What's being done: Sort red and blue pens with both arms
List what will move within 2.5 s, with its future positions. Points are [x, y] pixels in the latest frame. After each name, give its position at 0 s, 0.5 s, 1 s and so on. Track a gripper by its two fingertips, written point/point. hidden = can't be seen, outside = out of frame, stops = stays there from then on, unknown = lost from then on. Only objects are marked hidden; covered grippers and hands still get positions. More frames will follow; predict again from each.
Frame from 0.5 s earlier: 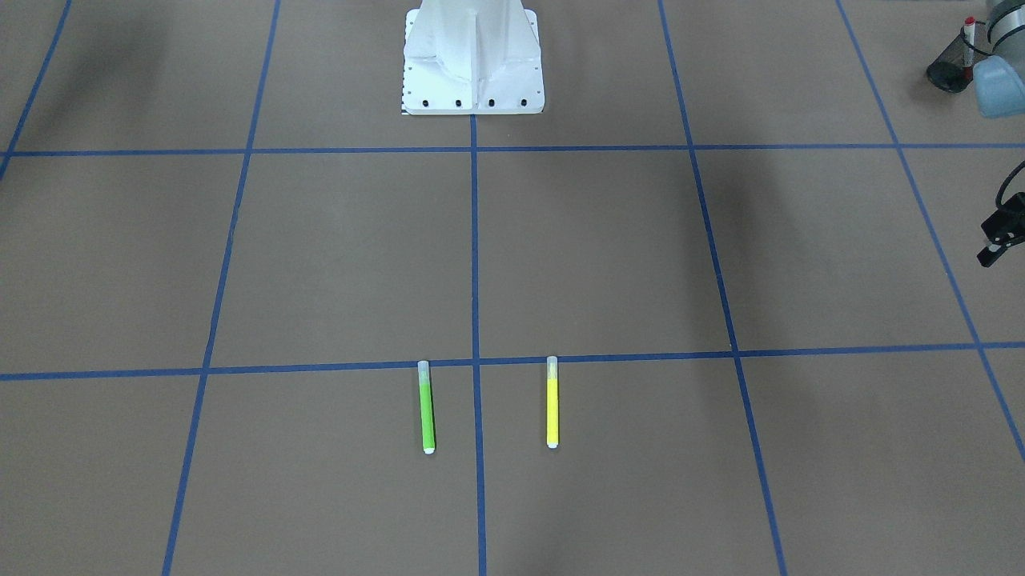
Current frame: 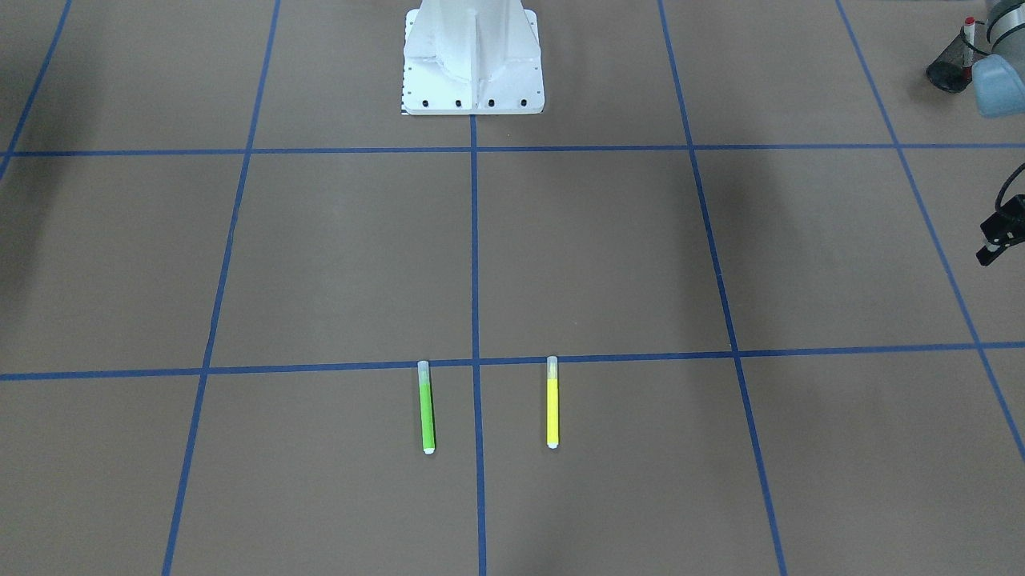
robot's left gripper: outside/[981, 265] outside/[978, 256] outside/[967, 245] outside/[985, 242] outside/[1014, 237] outside/[1017, 232]

